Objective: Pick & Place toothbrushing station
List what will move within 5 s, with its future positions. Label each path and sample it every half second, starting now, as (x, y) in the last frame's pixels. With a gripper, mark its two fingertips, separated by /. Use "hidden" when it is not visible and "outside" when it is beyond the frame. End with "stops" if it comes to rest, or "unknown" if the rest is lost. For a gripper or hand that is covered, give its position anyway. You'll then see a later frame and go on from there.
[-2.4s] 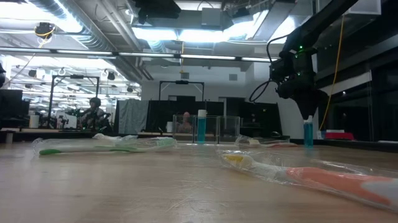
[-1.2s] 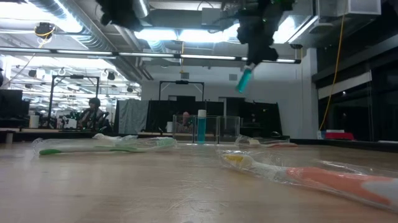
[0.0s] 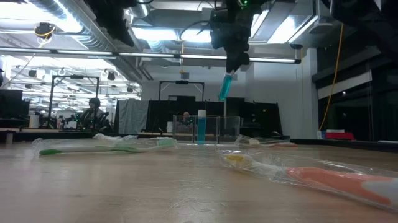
blue mouthwash bottle with white cap: (226, 85) (222, 85) (218, 84) (213, 83) (214, 92) (215, 101) (213, 109) (210, 113) (211, 116) (212, 119) (212, 124)
robot's right gripper: (229, 73)/(230, 76) (226, 75)/(227, 77) (219, 64)/(221, 68) (216, 71)/(218, 73) (219, 85)/(220, 86) (217, 86)/(218, 87) (216, 96)/(217, 97) (213, 101)/(214, 102) (215, 106)/(216, 107) (213, 106)/(214, 107) (214, 112)/(215, 112)

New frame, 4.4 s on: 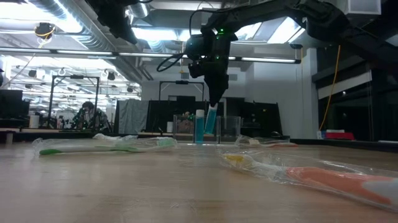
blue mouthwash bottle with white cap: (211, 118) (212, 123) (212, 125) stops
robot's left gripper: (136, 44)/(135, 42) (135, 44)/(134, 42) (135, 44)/(134, 42) (135, 44)/(134, 42) (135, 44)/(134, 42) (135, 44)/(134, 42) (134, 45)/(133, 43) (134, 45)/(133, 43) (134, 45)/(133, 43) (134, 45)/(132, 43) (125, 52)/(124, 50)
robot's right gripper: (213, 106)/(214, 107) (213, 111)/(214, 112) (214, 112)/(215, 113) (213, 111)/(214, 112) (213, 111)/(214, 113) (212, 111)/(214, 112) (213, 111)/(214, 112) (213, 111)/(215, 112) (213, 110)/(215, 112) (213, 106)/(216, 109) (217, 63)/(220, 71)

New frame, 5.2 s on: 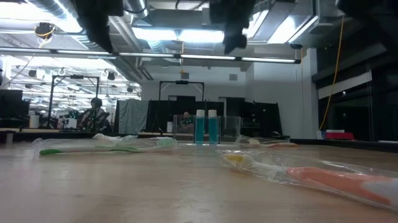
wrapped orange toothbrush: (116, 139) (116, 139) (116, 139) (116, 139) (116, 139) (116, 139) (116, 139) (116, 139) (116, 139) (117, 139) (136, 116)
robot's left gripper: (112, 53)/(111, 51) (78, 59)/(81, 58) (116, 87)/(119, 84) (119, 69)/(120, 69) (95, 99)/(96, 99) (107, 123)/(108, 123) (96, 128)/(98, 127) (96, 130)/(103, 130) (96, 136)/(104, 135) (101, 135)/(101, 135) (128, 116)/(128, 116)
robot's right gripper: (226, 43)/(227, 52) (232, 9)/(232, 22) outside/(239, 7) outside/(240, 2) outside outside outside outside outside outside outside

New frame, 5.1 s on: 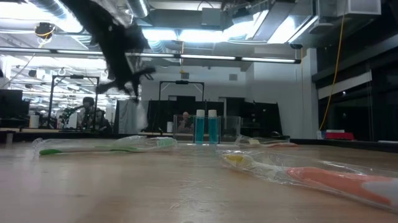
wrapped orange toothbrush: (139, 111) (158, 93) (177, 75) (182, 95) (181, 112) (188, 116) stops
robot's left gripper: (138, 105)/(138, 105) (162, 47)/(162, 47) (172, 57)/(172, 57) (179, 75)/(179, 75) (181, 89)/(183, 88) (185, 70)/(193, 63) (156, 16)/(163, 10) (155, 1)/outside (162, 3)/outside (164, 7)/(170, 2) (165, 9)/(170, 4)
robot's right gripper: outside outside outside outside outside outside (285, 49)/(280, 57) (286, 116)/(283, 116) (285, 117)/(277, 114) (285, 133)/(275, 131) (287, 143)/(277, 140)

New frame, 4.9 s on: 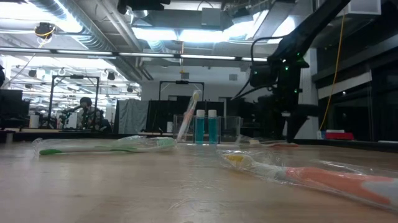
wrapped orange toothbrush: (267, 142) (267, 142) (268, 143) (270, 143) (270, 143) (270, 143) (269, 144) (269, 144) (269, 144) (270, 143) (278, 142)
robot's right gripper: (288, 143)/(278, 140) (287, 142)/(279, 140) (285, 142)/(280, 140) (285, 142)/(285, 141) (290, 135)/(290, 135) (286, 116)/(286, 116) (290, 128)/(285, 128) (290, 142)/(282, 143) (289, 148)/(284, 148) (288, 148)/(287, 148) (296, 145)/(296, 146)

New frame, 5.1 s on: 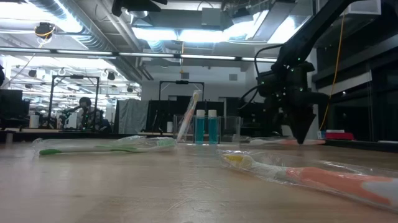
wrapped orange toothbrush: (280, 141) (266, 94) (253, 46) (241, 7) (238, 3) (234, 5) (232, 4) stops
robot's left gripper: (161, 10)/(167, 4) (155, 10)/(161, 4) (150, 23)/(157, 17) (192, 7)/outside outside outside outside outside outside stops
robot's right gripper: (299, 144)/(298, 144) (297, 110)/(296, 111) (255, 15)/(255, 16) (242, 15)/(242, 15) (238, 11)/(238, 11) (234, 11)/(234, 11) (230, 10)/(230, 10) (230, 8)/(230, 8) (230, 8)/(230, 8) (229, 6)/(230, 8) (229, 1)/(229, 5)

